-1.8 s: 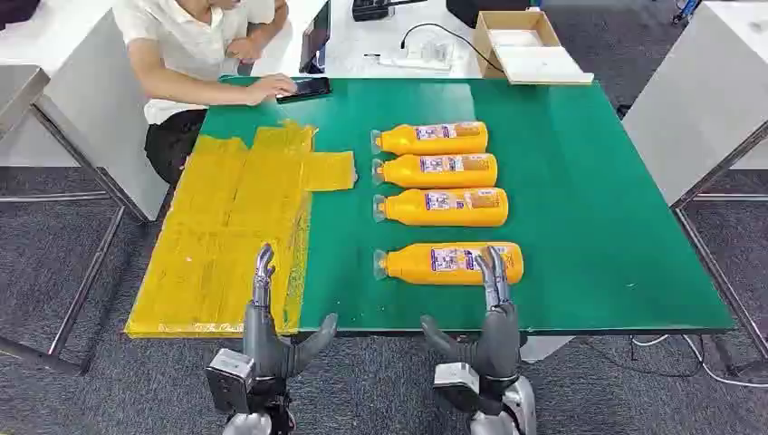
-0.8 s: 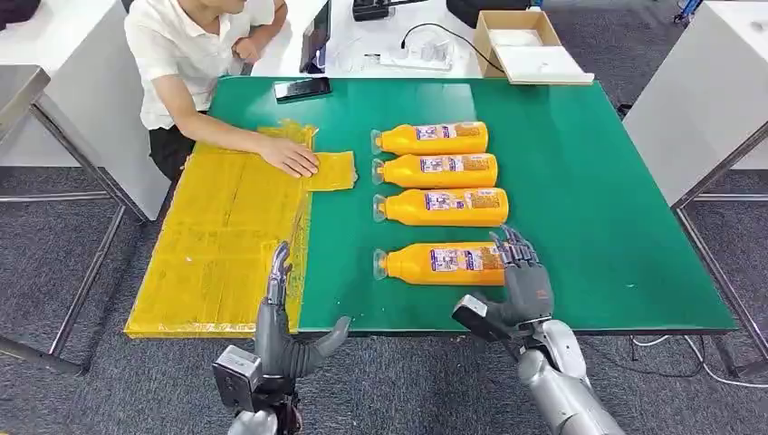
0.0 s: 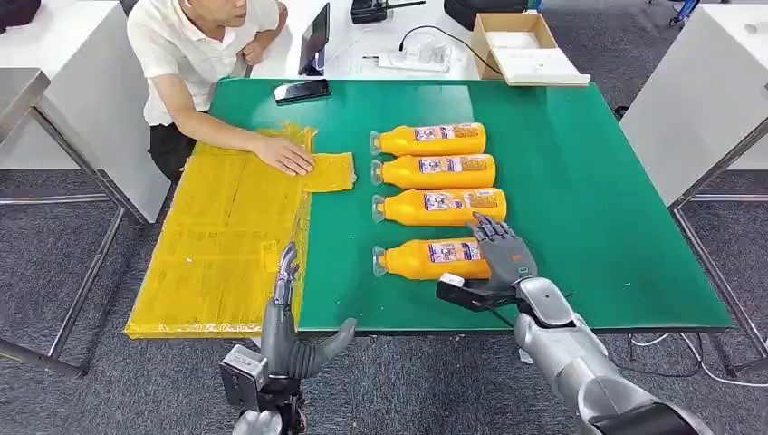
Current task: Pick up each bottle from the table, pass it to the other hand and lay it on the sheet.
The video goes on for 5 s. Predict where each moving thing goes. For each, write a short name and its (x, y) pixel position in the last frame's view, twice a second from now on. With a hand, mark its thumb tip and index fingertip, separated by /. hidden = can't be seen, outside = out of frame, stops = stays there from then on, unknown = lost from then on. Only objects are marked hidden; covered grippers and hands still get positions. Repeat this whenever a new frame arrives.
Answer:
orange detergent bottle: (449, 258) (451, 256) (451, 257) (426, 259) (383, 278) (328, 308) (296, 315) (272, 304) (252, 289) (251, 272) (238, 263)
left robot hand: (353, 320)/(293, 243) (356, 318)/(298, 240) (356, 317)/(299, 239) (339, 317)/(289, 260) (340, 327)/(298, 272) (346, 334)/(307, 269) (338, 330)/(307, 272) (314, 316)/(277, 281) (282, 305)/(239, 268) (264, 301)/(248, 239) (248, 290)/(243, 233)
right robot hand: (463, 281)/(468, 224) (466, 276)/(468, 234) (466, 278)/(468, 236) (431, 292)/(446, 241) (392, 315)/(402, 255) (357, 343)/(351, 282) (338, 363)/(323, 291) (338, 377)/(330, 291) (363, 386)/(371, 292) (384, 380)/(395, 281) (385, 362)/(397, 273)
second person's hand: outside outside outside outside outside outside outside outside outside (753, 270)/(719, 284) (746, 261)/(669, 283)

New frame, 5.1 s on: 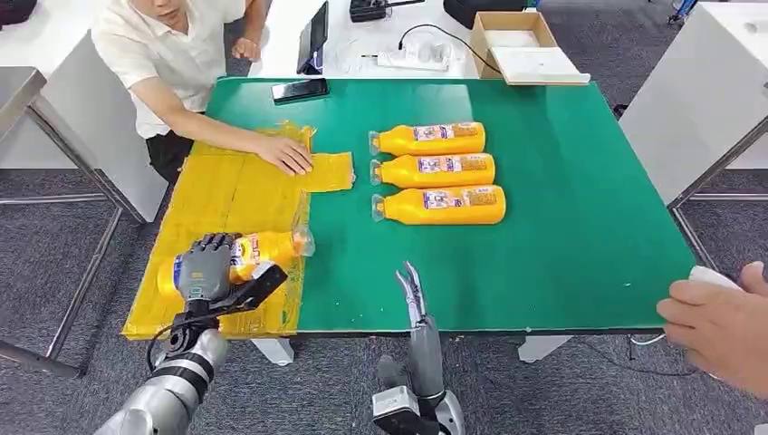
orange detergent bottle: (233, 263) (245, 256) (248, 258) (243, 259) (242, 261) (250, 220) (260, 169) (267, 128) stops
orange detergent bottle: (443, 207) (443, 207) (443, 207) (443, 207) (448, 255) (448, 266) (448, 265) (447, 264) (447, 261) stops
left robot hand: (245, 290)/(236, 234) (272, 273)/(259, 224) (295, 272)/(286, 224) (287, 257)/(239, 205) (289, 266)/(225, 215) (302, 281)/(234, 224) (317, 295)/(245, 230) (332, 306)/(258, 233) (346, 304)/(274, 224) (360, 306)/(290, 219) (366, 309)/(298, 219)
right robot hand: (385, 357)/(397, 272) (383, 352)/(396, 274) (380, 352)/(392, 275) (386, 350)/(399, 278) (384, 354)/(414, 282) (417, 337)/(442, 269) (459, 316)/(472, 252) (492, 297)/(494, 237) (486, 287)/(488, 227) (478, 280)/(480, 223) (472, 275)/(476, 229)
human hand on the left: (301, 149)/(314, 163) (305, 153)/(317, 167) (307, 154)/(320, 167) (370, 189)/(376, 202) (385, 244)/(387, 260) (358, 213)/(359, 232) (323, 160)/(325, 180) (298, 123)/(300, 143) (310, 147)/(314, 161) (317, 162)/(323, 172) (316, 162)/(322, 172)
human hand on the right: (236, 46)/(234, 55) (264, 59)/(266, 67) (269, 61)/(271, 70) (264, 52)/(266, 62) (264, 49)/(265, 59) (247, 55)/(247, 65) (227, 63)/(224, 73) (210, 72)/(206, 83) (212, 82)/(207, 99) (212, 88)/(208, 108) (212, 88)/(207, 108)
second person's hand: (751, 264)/(671, 288) (766, 269)/(749, 294) outside outside outside outside outside outside outside outside outside

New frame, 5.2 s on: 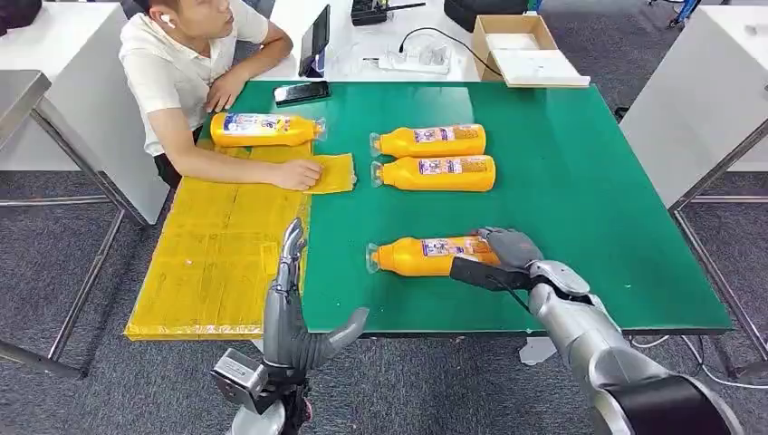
orange detergent bottle: (440, 256) (440, 256) (436, 232) (390, 262) (306, 315) (307, 310) (275, 306) (243, 295) (239, 269) (243, 255) (244, 255)
left robot hand: (366, 309)/(299, 219) (366, 309)/(299, 219) (335, 305)/(278, 245) (348, 328)/(298, 243) (349, 330)/(305, 239) (343, 326)/(306, 262) (309, 314)/(276, 270) (269, 317)/(251, 261) (263, 294)/(257, 239) (267, 280)/(262, 218) (288, 266)/(272, 211)
right robot hand: (472, 273)/(476, 232) (472, 273)/(478, 232) (456, 275)/(479, 224) (416, 304)/(433, 244) (348, 352)/(338, 282) (330, 363)/(331, 277) (369, 383)/(380, 297) (461, 353)/(481, 279) (466, 331)/(484, 264) (455, 326)/(472, 268) (449, 326)/(466, 270)
second person's hand: outside outside outside outside outside outside outside (758, 187)/(712, 195) (739, 196)/(683, 204) (750, 202)/(702, 212) outside

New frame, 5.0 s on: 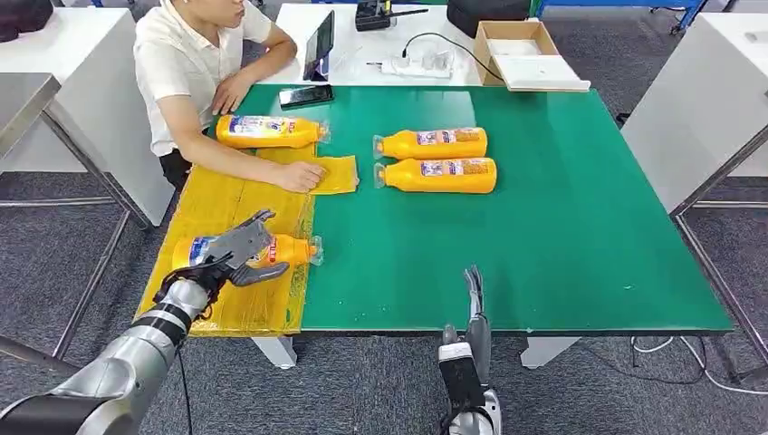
orange detergent bottle: (244, 255) (241, 255) (241, 255) (236, 253) (251, 196) (263, 157) (264, 154) stops
orange detergent bottle: (437, 172) (437, 172) (434, 264) (438, 267) (438, 268) (436, 263) (433, 256) (432, 254) (412, 250) (387, 245) (343, 266)
left robot hand: (288, 266)/(272, 211) (301, 243)/(248, 181) (310, 256)/(224, 192) (348, 305)/(277, 222) (363, 311)/(295, 224) (369, 312)/(305, 224) (377, 312)/(317, 224) (375, 310)/(315, 222) (367, 312)/(311, 228) (357, 314)/(306, 236) (350, 316)/(306, 240)
right robot hand: (449, 326)/(466, 270) (445, 333)/(463, 276) (443, 344)/(468, 290) (445, 338)/(453, 265) (467, 303)/(467, 243) (467, 292)/(466, 239) (463, 281)/(462, 237) (462, 278)/(462, 238) (438, 285)/(446, 239) (409, 294)/(426, 240) (372, 321)/(386, 258)
human hand on the left: (322, 166)/(326, 174) (394, 159)/(386, 175) (380, 246)/(372, 262) (322, 238)/(312, 261) (298, 179)/(288, 205) (285, 173)/(277, 192) (244, 220)/(238, 231) (243, 220)/(237, 232) (238, 213)/(234, 226) (232, 204)/(231, 218) (211, 184)/(209, 201)

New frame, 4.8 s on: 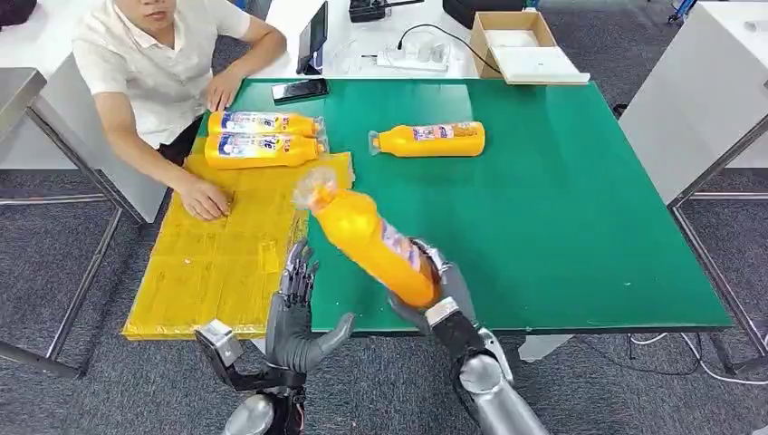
orange detergent bottle: (372, 243) (300, 300) (289, 286) (292, 291) (298, 295) (310, 289) (296, 271) (290, 261) stops
orange detergent bottle: (431, 139) (431, 139) (431, 139) (431, 139) (431, 139) (431, 139) (431, 139) (431, 139) (431, 139) (435, 156) (451, 228)
left robot hand: (352, 315)/(304, 240) (348, 318)/(311, 240) (322, 306)/(301, 252) (314, 316)/(293, 256) (310, 322)/(292, 260) (319, 311)/(315, 260) (306, 295)/(301, 240) (301, 290)/(294, 226) (316, 299)/(298, 224) (312, 275)/(255, 192) (295, 287)/(219, 190)
right robot hand: (391, 299)/(414, 240) (342, 354)/(343, 284) (329, 376)/(338, 280) (425, 345)/(446, 262) (507, 324)/(545, 246) (528, 336)/(590, 240) (527, 332)/(574, 244) (527, 330)/(564, 248) (527, 332)/(562, 255) (518, 330)/(556, 257) (482, 315)/(525, 253)
human hand on the left: (228, 198)/(229, 213) (185, 162)/(179, 183) (194, 155)/(188, 171) (194, 155)/(183, 171) (194, 155)/(179, 170) (192, 158)/(180, 167) (192, 174)/(186, 186) (194, 184)/(191, 198) (231, 172)/(226, 187) (391, 141)/(378, 162) (400, 219)/(387, 238)
human hand on the right: (209, 89)/(209, 108) (208, 87)/(208, 107) (209, 85)/(208, 106) (208, 85)/(208, 106) (208, 85)/(208, 106) (209, 85)/(208, 106) (210, 88)/(209, 109) (213, 87)/(212, 106) (217, 81)/(215, 97) (218, 79)/(215, 94) (224, 80)/(220, 94)
second person's hand: outside outside outside outside outside (765, 266)/(725, 279) (766, 264)/(737, 283) (766, 263)/(744, 286) outside outside outside

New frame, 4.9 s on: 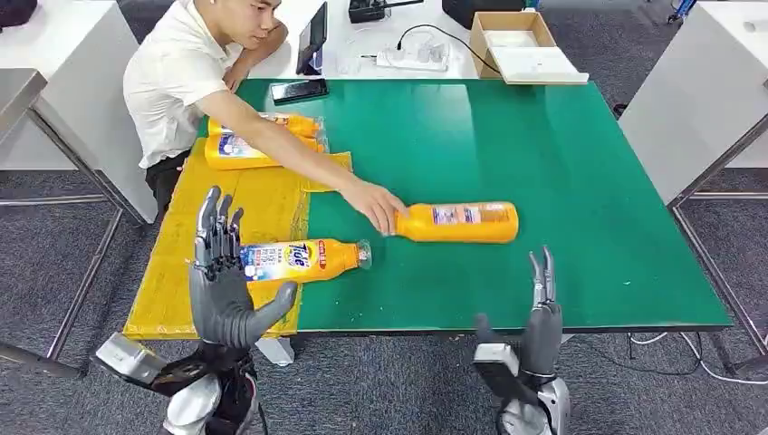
orange detergent bottle: (293, 262) (290, 263) (278, 238) (259, 195) (251, 178) stops
orange detergent bottle: (452, 222) (447, 251) (445, 261) (445, 260) (444, 256) (442, 254) (427, 220) (404, 237) (320, 295) (286, 306) (294, 305)
left robot hand: (293, 284)/(216, 186) (306, 301)/(230, 203) (315, 308)/(241, 207) (323, 308)/(252, 204) (331, 303)/(263, 197) (337, 304)/(275, 195) (310, 284)/(240, 222) (338, 320)/(288, 243) (343, 331)/(301, 248) (340, 328)/(317, 267) (342, 324)/(312, 275)
right robot hand: (481, 316)/(532, 254) (486, 310)/(500, 251) (483, 301)/(482, 243) (476, 290)/(473, 231) (470, 278)/(472, 231) (475, 284)/(476, 238) (430, 270)/(460, 222) (407, 290)/(439, 233) (357, 343)/(356, 273) (318, 374)/(317, 282) (352, 389)/(347, 298)
human hand on the left: (407, 211)/(395, 231) (371, 247)/(354, 267) (314, 250)/(299, 272) (242, 232)/(235, 256) (218, 236)/(214, 256) (215, 233)/(212, 254) (214, 232)/(211, 251) stops

